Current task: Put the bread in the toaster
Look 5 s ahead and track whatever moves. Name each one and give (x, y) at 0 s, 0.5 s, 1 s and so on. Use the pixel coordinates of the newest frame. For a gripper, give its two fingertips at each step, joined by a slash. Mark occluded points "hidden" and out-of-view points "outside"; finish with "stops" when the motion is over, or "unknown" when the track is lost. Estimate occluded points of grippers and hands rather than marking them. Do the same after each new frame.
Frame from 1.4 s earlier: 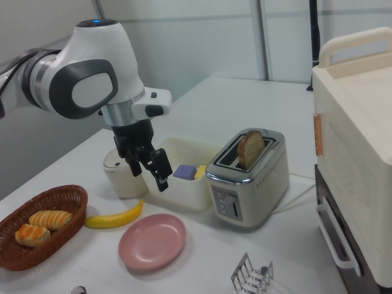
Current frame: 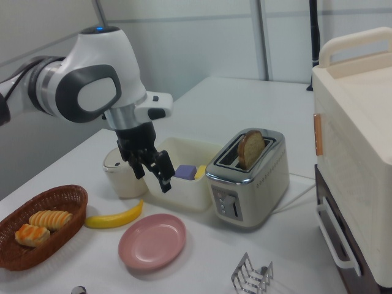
gripper: (167, 191)/(143, 178) (168, 183)/(144, 171) (169, 184)/(144, 172) (171, 185)/(146, 173) (177, 190)/(152, 178) (209, 207)/(184, 194) (242, 229)/(213, 219) (258, 257)/(231, 250) (248, 264)/(244, 263) (246, 208)/(241, 208) (238, 156)/(230, 154)

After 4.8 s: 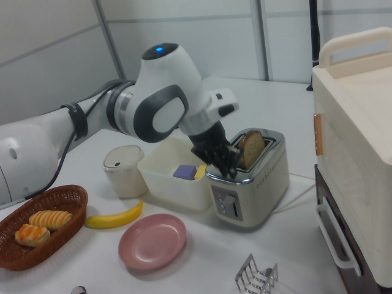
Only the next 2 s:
gripper: (235, 177)/(228, 176) (241, 147)/(232, 145) (251, 155)/(225, 150) (237, 160)/(211, 153) (195, 181)/(169, 170)

